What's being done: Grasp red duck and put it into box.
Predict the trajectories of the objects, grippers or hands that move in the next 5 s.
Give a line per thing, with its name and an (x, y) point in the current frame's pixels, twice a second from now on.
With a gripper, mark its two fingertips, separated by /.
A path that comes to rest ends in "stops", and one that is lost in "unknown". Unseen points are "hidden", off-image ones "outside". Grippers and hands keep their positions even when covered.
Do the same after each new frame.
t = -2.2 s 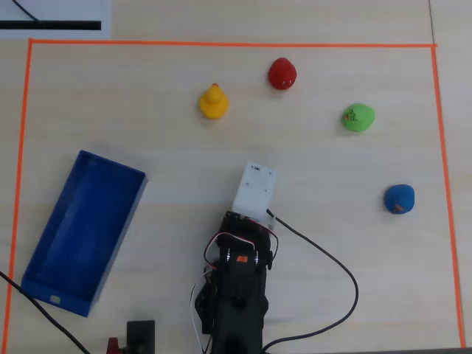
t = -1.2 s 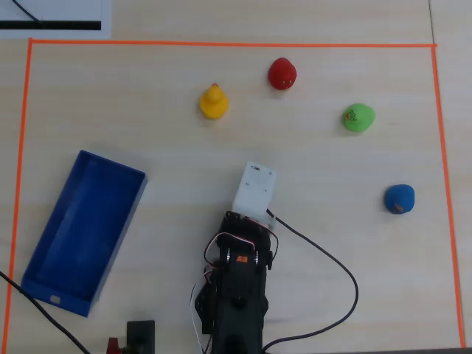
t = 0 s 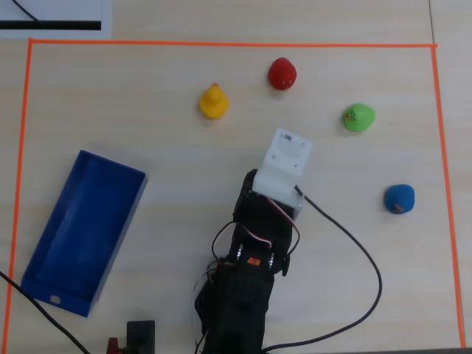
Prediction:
red duck: (282, 74) (282, 74) (282, 74) (282, 74) (282, 74) (282, 74) hidden hidden (166, 78) (160, 155) (151, 173)
gripper: (276, 173)/(265, 168) (331, 90)/(298, 74) (348, 66)/(312, 51) (314, 57)/(280, 44) (315, 44)/(281, 32) (309, 53)/(278, 43) (303, 69)/(275, 58) (289, 72)/(286, 70) (177, 66)/(172, 64) (169, 141)/(164, 140) (162, 159)/(157, 158)

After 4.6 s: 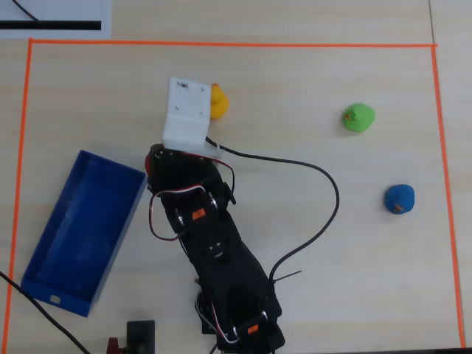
red duck: (162, 164) (149, 175) hidden hidden hidden hidden hidden (94, 244) stops
gripper: (171, 148)/(166, 147) (154, 158)/(149, 158) (109, 148)/(104, 148) (103, 161)/(99, 162) (110, 190)/(106, 190) (116, 201)/(94, 205) (107, 191)/(74, 196) (105, 174)/(70, 177) (175, 133)/(175, 133) (232, 167)/(232, 167) (234, 191)/(234, 191)

